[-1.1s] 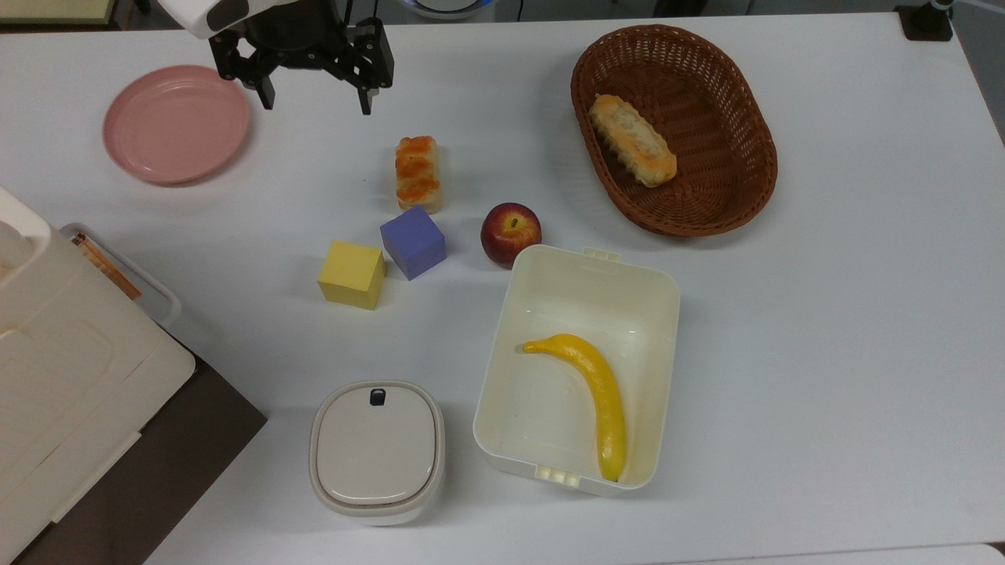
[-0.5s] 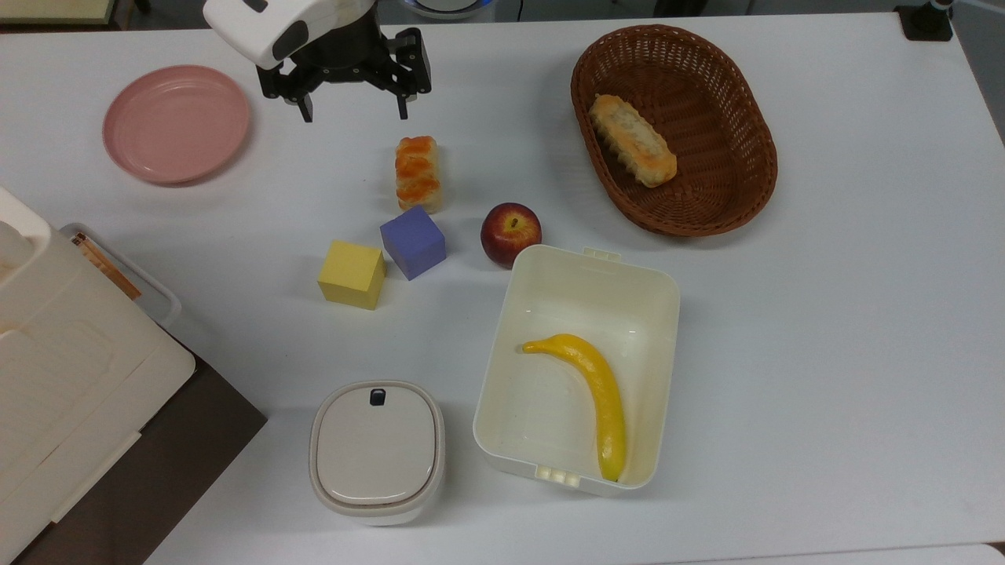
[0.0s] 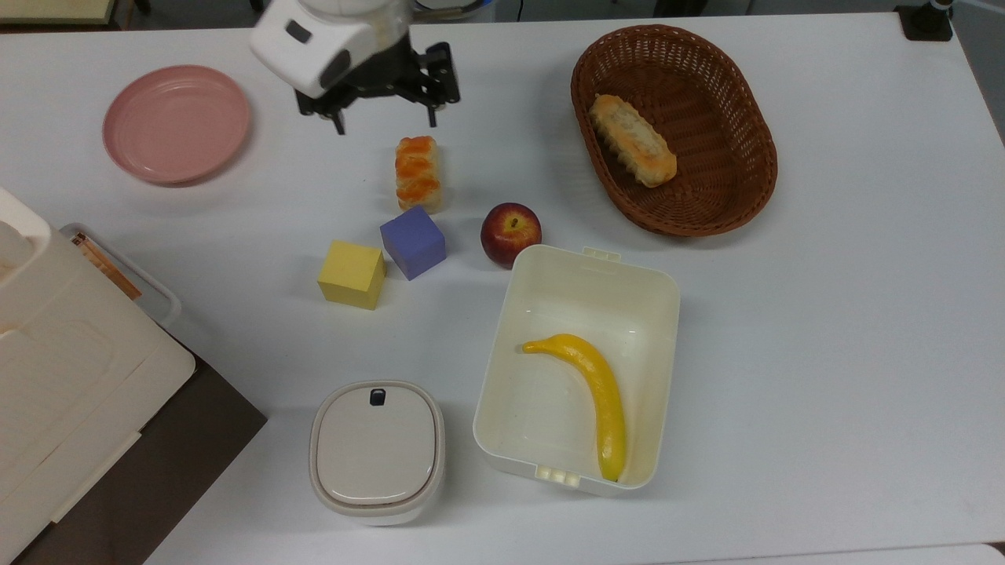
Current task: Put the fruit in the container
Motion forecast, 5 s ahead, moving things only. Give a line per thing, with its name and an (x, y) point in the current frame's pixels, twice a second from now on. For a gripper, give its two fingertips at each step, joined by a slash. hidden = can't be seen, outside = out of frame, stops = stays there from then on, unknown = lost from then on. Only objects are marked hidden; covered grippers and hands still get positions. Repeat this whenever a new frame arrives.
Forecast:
red apple: (510, 234) (510, 234) (510, 234) (510, 234) (512, 237) (501, 236) (470, 233) (487, 266) (522, 285) (545, 304) (535, 385)
gripper: (349, 127)/(431, 121) (410, 153)/(487, 147) (464, 193)/(534, 188) (481, 219)/(547, 216) (485, 231)/(541, 231) (471, 231)/(529, 233) (439, 217)/(503, 223) (456, 248)/(522, 264) (492, 265)/(560, 282) (509, 269)/(589, 287) (482, 255)/(563, 273)

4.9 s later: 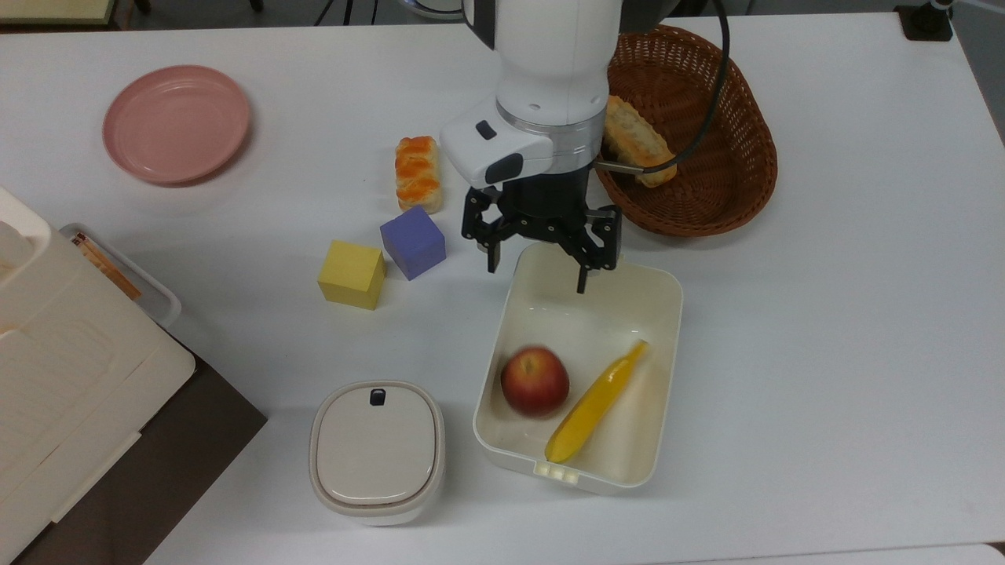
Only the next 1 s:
red apple: (534, 381) (538, 400) (539, 402)
gripper: (496, 265)/(577, 284) (408, 192)/(490, 199) (363, 170)/(446, 176)

